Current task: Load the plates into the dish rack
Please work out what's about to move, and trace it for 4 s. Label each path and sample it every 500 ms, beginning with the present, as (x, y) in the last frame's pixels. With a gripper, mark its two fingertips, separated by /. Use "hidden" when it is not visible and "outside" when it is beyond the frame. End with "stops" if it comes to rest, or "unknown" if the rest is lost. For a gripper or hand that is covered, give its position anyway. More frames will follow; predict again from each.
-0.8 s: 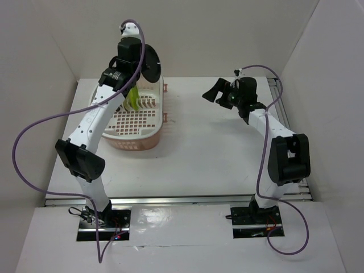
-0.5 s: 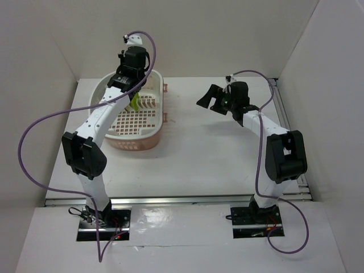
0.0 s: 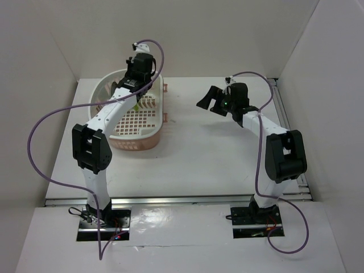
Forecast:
black plate: (143, 82) (146, 89) (148, 94) stops
robot's left gripper: (130, 73)/(130, 73) (137, 81)/(138, 81) (140, 86)/(141, 86) (141, 88)/(141, 88) (140, 90)/(145, 90) (136, 85)/(154, 87) (119, 71)/(142, 69) (98, 122)/(122, 121) (75, 143)/(99, 142)
robot's right gripper: (198, 104)/(210, 109) (197, 106)/(209, 111) (196, 107)/(209, 112) (196, 108)/(209, 113) (196, 109)/(208, 113) (196, 108)/(209, 113) (203, 79)/(220, 81) (224, 97)/(247, 97) (242, 129)/(264, 129)

